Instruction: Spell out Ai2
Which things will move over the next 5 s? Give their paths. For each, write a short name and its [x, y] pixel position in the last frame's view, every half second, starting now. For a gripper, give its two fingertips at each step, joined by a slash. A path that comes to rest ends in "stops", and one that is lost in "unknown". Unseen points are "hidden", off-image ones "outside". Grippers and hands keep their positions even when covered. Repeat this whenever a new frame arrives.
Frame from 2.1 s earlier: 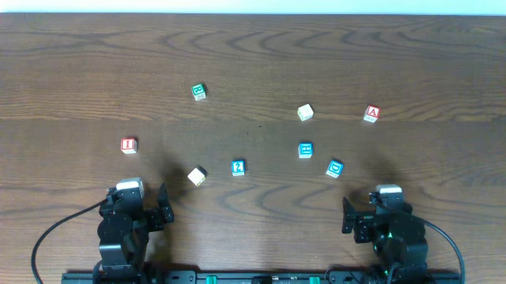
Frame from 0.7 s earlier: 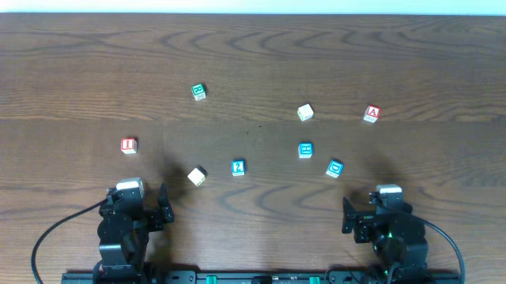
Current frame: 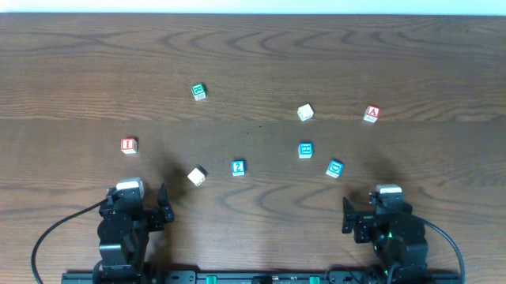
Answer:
robot's left gripper: [123, 190]/[162, 186] [133, 190]/[170, 187] [117, 169]/[157, 163] [104, 161]/[142, 152] [96, 135]/[132, 126] [118, 142]/[144, 140] [122, 144]/[135, 143] [122, 146]/[134, 145] [125, 138]/[134, 138] [224, 92]/[232, 95] [254, 109]/[263, 111]

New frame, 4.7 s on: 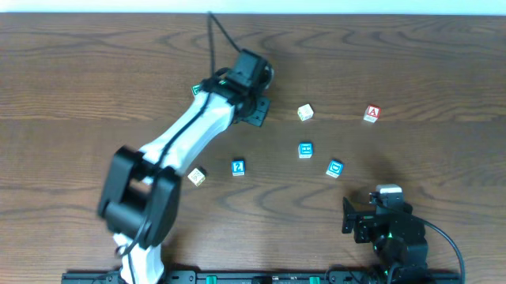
robot's left gripper: [250, 107]/[258, 111] [257, 112]/[266, 114] [259, 122]/[268, 123] [255, 121]/[264, 121] [256, 124]/[265, 124] [257, 125]/[266, 125] [254, 125]/[269, 126] [249, 121]/[262, 121] [226, 169]/[246, 167] [229, 171]/[248, 169] [234, 171]/[244, 169]

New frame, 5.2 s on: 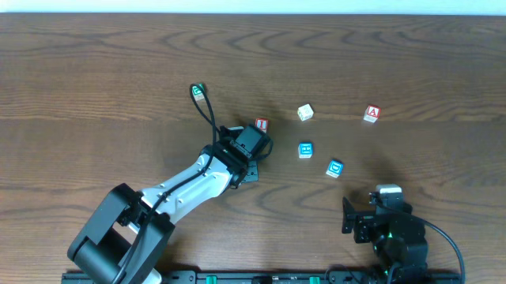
robot's left gripper: [235, 170]/[244, 169] [269, 109]/[279, 111] [274, 125]/[282, 127] [276, 125]/[284, 127] [274, 128]/[282, 130] [272, 128]/[284, 130] [277, 121]/[288, 124] [274, 118]/[287, 120] [274, 121]/[283, 123] [271, 120]/[286, 124] [275, 103]/[290, 108]

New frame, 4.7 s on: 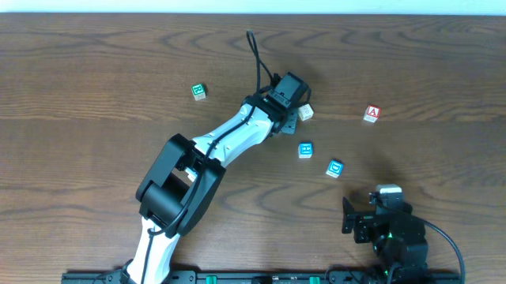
robot's left gripper: [272, 116]/[288, 120] [267, 82]/[282, 86] [186, 77]/[208, 80] [162, 82]/[190, 85] [134, 82]/[164, 81] [121, 82]/[153, 82] [123, 84]/[154, 83] [123, 84]/[155, 84] [123, 84]/[155, 83] [121, 86]/[151, 86] [67, 95]/[98, 87]
robot's right gripper: [345, 199]/[385, 196] [345, 199]/[385, 196] [345, 199]/[385, 196] [353, 162]/[370, 170] [371, 113]/[393, 134] [366, 89]/[398, 109] [356, 101]/[387, 115] [359, 111]/[377, 120] [362, 113]/[373, 118] [338, 110]/[346, 113] [220, 111]/[230, 111]

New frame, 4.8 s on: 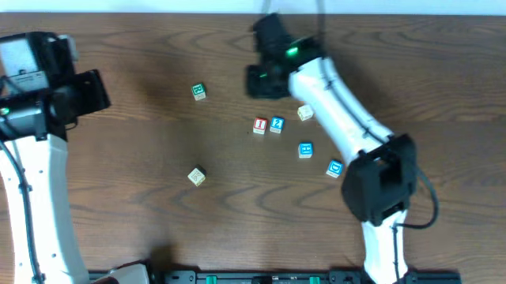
robot's left gripper: [71, 94]/[101, 87] [75, 93]/[106, 85] [78, 92]/[109, 85] [78, 92]/[109, 85] [78, 92]/[109, 85] [78, 92]/[109, 84] [78, 92]/[108, 84] [117, 84]/[119, 84] [225, 103]/[225, 103] [234, 103]/[234, 102] [235, 102]/[235, 102]
robot's right gripper: [252, 92]/[261, 92] [225, 127]/[233, 128] [232, 125]/[241, 125] [239, 125]/[247, 126] [242, 127]/[250, 128] [238, 126]/[254, 127] [234, 118]/[253, 119] [249, 98]/[249, 98] [315, 72]/[315, 72] [299, 110]/[299, 110] [295, 116]/[295, 116]

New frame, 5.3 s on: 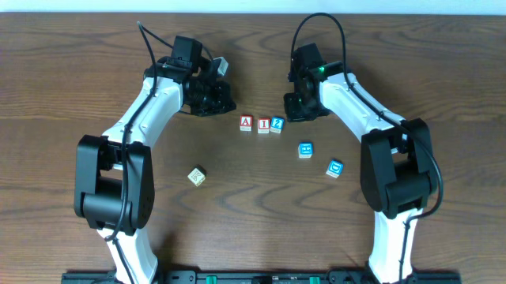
robot's left gripper: [234, 106]/[234, 106] [234, 107]/[234, 107] [227, 107]/[228, 107] [228, 117]/[228, 117] [231, 119]/[232, 118] [236, 119]/[236, 118] [240, 121]/[240, 121] [242, 122]/[243, 122] [238, 121]/[239, 121] [239, 119]/[239, 118] [242, 116]/[242, 116]
robot's right gripper: [297, 117]/[297, 117] [316, 110]/[316, 110] [299, 116]/[299, 116] [287, 121]/[287, 121] [287, 125]/[287, 125] [284, 126]/[284, 126] stops

